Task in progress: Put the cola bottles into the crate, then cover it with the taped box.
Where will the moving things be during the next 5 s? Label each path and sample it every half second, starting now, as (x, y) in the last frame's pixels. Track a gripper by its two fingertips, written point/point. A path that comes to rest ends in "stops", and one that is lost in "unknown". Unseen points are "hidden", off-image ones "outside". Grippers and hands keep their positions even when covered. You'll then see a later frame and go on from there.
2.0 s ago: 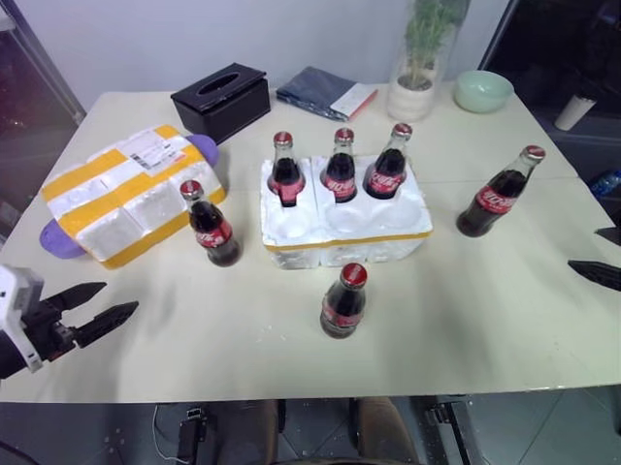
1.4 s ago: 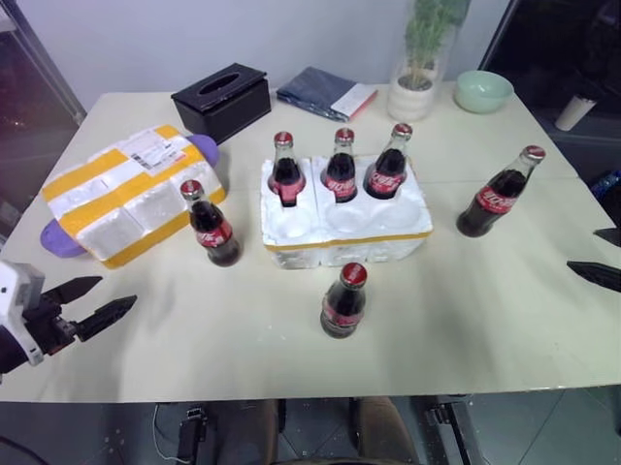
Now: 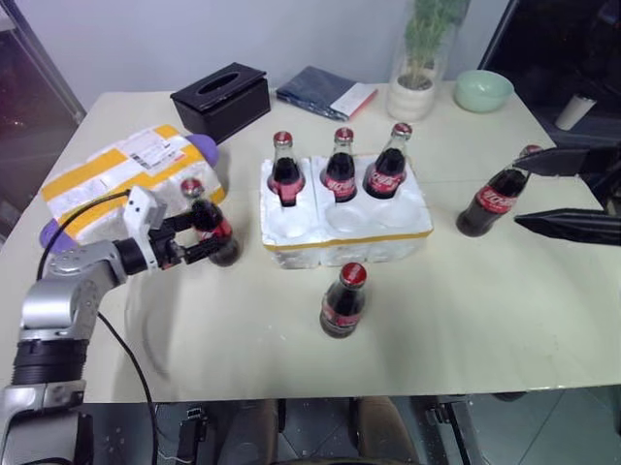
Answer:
glass cola bottle: (213, 227) (211, 224) (236, 142) (285, 189) (288, 211) (288, 211) (288, 211) (288, 211) (288, 211) (280, 211) (282, 211)
glass cola bottle: (343, 301) (343, 301) (343, 301) (343, 301) (343, 301) (343, 301) (343, 301) (347, 294) (373, 165) (338, 171) (342, 178)
glass cola bottle: (498, 196) (498, 196) (498, 196) (498, 196) (498, 196) (498, 196) (498, 196) (498, 196) (498, 196) (483, 193) (488, 194)
left gripper: (208, 214)/(230, 239) (213, 218)/(236, 234) (248, 146)/(270, 174) (290, 186)/(305, 214) (288, 197)/(305, 232) (246, 256)/(226, 314) (267, 246)/(260, 299) (266, 232)/(262, 284) (275, 219)/(274, 268) (280, 208)/(281, 261) (285, 204)/(286, 256)
right gripper: (512, 164)/(513, 219) (505, 170)/(506, 221) (494, 193)/(490, 242) (481, 211)/(475, 260) (463, 215)/(453, 263) (406, 259)/(405, 312) (346, 272)/(334, 322) (340, 277)/(325, 316) (357, 163)/(338, 189) (328, 167)/(312, 192) (351, 161)/(332, 188)

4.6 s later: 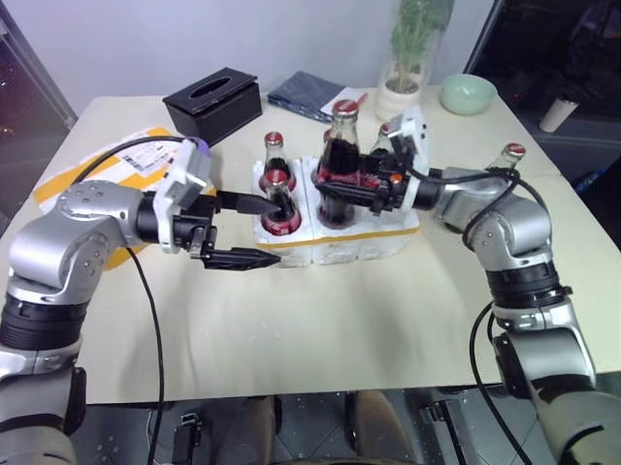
glass cola bottle: (340, 167) (342, 181) (345, 196) (346, 204) (346, 204) (346, 204) (344, 204) (339, 202) stops
glass cola bottle: (483, 193) (489, 194) (494, 195) (497, 195) (493, 194) (493, 194) (495, 183) (461, 153) (410, 173) (392, 193) (390, 198)
left gripper: (280, 207)/(281, 259) (286, 204)/(287, 255) (291, 200)/(293, 251) (302, 195)/(305, 247) (317, 190)/(318, 241) (317, 189)/(319, 239) (314, 186)/(318, 236) (310, 181)/(315, 232) (307, 179)/(312, 230) (222, 191)/(241, 239) (82, 213)/(126, 254)
right gripper: (331, 162)/(314, 186) (356, 161)/(336, 189) (381, 161)/(358, 192) (466, 174)/(434, 202) (540, 214)/(493, 218) (516, 190)/(478, 196) (501, 176)/(470, 185) (457, 148)/(429, 165) (402, 169)/(378, 192) (429, 167)/(408, 197) (501, 133)/(483, 171)

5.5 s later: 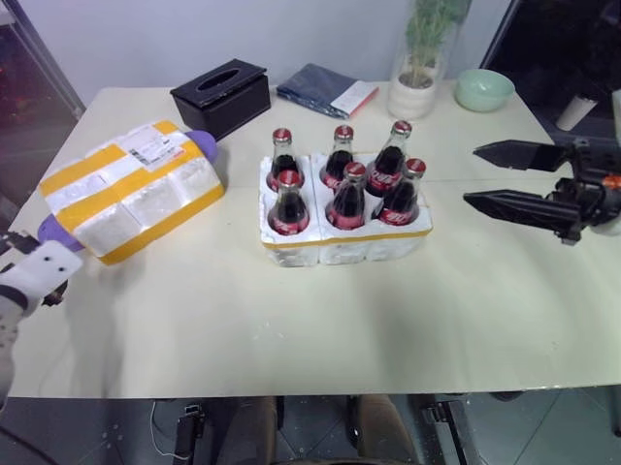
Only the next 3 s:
white foam box with yellow tape: (131, 191) (134, 187) (132, 171) (198, 149) (281, 121) (348, 108) (350, 154)
left gripper: (41, 242)/(74, 264) (64, 223)/(76, 235) (68, 210)/(78, 222) (116, 175)/(124, 187) (177, 131)/(182, 146) (226, 104)/(230, 120) (234, 139)/(237, 154)
right gripper: (473, 152)/(463, 197) (483, 156)/(475, 209) (486, 152)/(476, 206) (480, 161)/(469, 212) (474, 168)/(459, 216) (468, 173)/(449, 218) (457, 181)/(439, 224)

